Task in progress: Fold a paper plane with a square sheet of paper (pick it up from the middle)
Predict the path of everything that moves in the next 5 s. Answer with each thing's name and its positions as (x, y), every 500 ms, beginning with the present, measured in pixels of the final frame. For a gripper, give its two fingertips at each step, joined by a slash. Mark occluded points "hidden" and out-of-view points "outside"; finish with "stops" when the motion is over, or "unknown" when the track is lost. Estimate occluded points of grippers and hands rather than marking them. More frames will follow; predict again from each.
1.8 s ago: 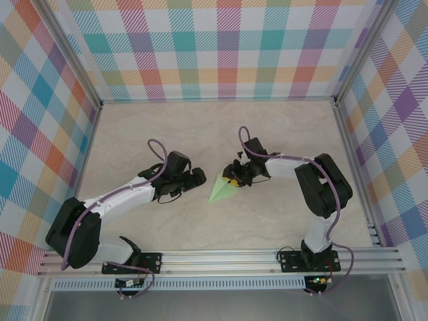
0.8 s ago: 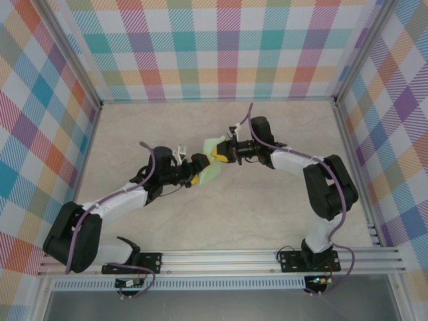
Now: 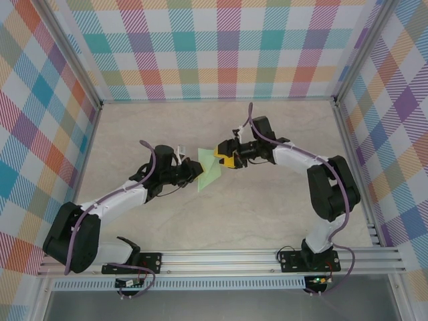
light green folded paper: (208, 168) (199, 172) (189, 176) (183, 179) (188, 180) (192, 181) (197, 181) (200, 182) (203, 183) (205, 183) (206, 182)
robot's left gripper: (204, 170)/(204, 169) (174, 166)/(176, 165) (173, 175)/(178, 176) (172, 171)/(192, 166) (138, 184)/(158, 170) (136, 187)/(156, 173) (143, 189)/(162, 175) (156, 188)/(174, 175) (166, 188)/(182, 176) (185, 191)/(197, 181) (195, 193)/(203, 185)
robot's right gripper: (214, 155)/(220, 162) (232, 161)/(246, 167) (241, 166)/(256, 173) (232, 172)/(245, 176) (183, 187)/(189, 187) (181, 188)/(185, 188) (208, 195)/(212, 193) (207, 184)/(212, 184) (209, 187)/(214, 187) (212, 185)/(217, 187) (214, 184)/(218, 186)

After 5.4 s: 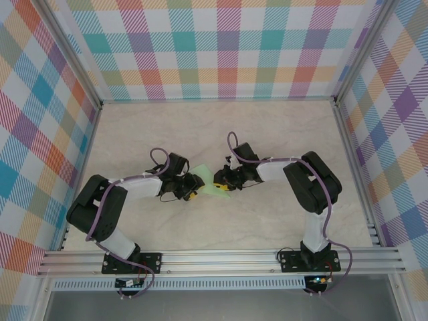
robot's left gripper: (197, 193)/(204, 187) (203, 187)/(204, 186) (204, 183)/(204, 183) (204, 183)/(204, 182) (204, 182)/(204, 182) (203, 183)/(203, 182) (201, 185)/(203, 183) (179, 177)/(189, 166) (182, 183)/(192, 173) (193, 183)/(202, 175) (198, 181)/(205, 175)
robot's right gripper: (214, 183)/(218, 186) (214, 181)/(222, 184) (218, 186)/(226, 180) (207, 192)/(212, 184) (207, 192)/(209, 188) (207, 189)/(210, 183) (206, 186)/(207, 185) (208, 186)/(208, 186) (208, 180)/(208, 180) (210, 180)/(210, 180) (212, 182)/(212, 182)

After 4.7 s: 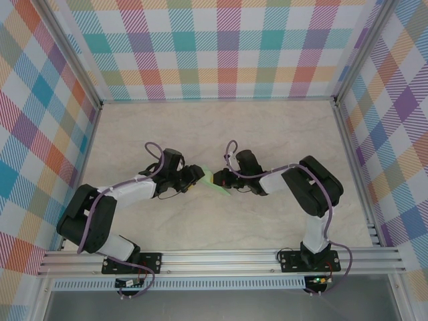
robot's left gripper: (196, 183)/(204, 176) (200, 180)/(206, 175) (204, 181)/(209, 177) (208, 179)/(212, 176) (209, 180)/(212, 177) (208, 181)/(211, 179) (207, 182)/(210, 180) (208, 182)/(210, 180) (208, 181)/(210, 180) (210, 177)/(215, 174) (216, 184)/(219, 182)
robot's right gripper: (211, 181)/(211, 181) (213, 182)/(213, 182) (214, 183)/(214, 183) (214, 183)/(214, 183) (213, 184)/(213, 184) (213, 184)/(213, 184) (212, 183)/(215, 185) (217, 188)/(220, 189) (220, 189)/(220, 189) stops

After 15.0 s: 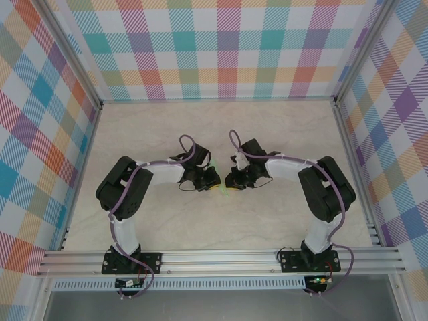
robot's left gripper: (218, 185)/(220, 185) (218, 185)/(219, 185) (218, 185)/(219, 185) (218, 185)/(219, 185) (218, 185)/(220, 185) (218, 184)/(220, 183) (213, 176)/(216, 175) (208, 175)/(211, 174) (207, 174)/(210, 174) (196, 167)/(198, 166) (185, 161)/(188, 160)
robot's right gripper: (225, 187)/(226, 188) (222, 192)/(222, 192) (225, 193)/(225, 193) (232, 198)/(232, 198) (223, 189)/(223, 189) (225, 192)/(225, 192) stops

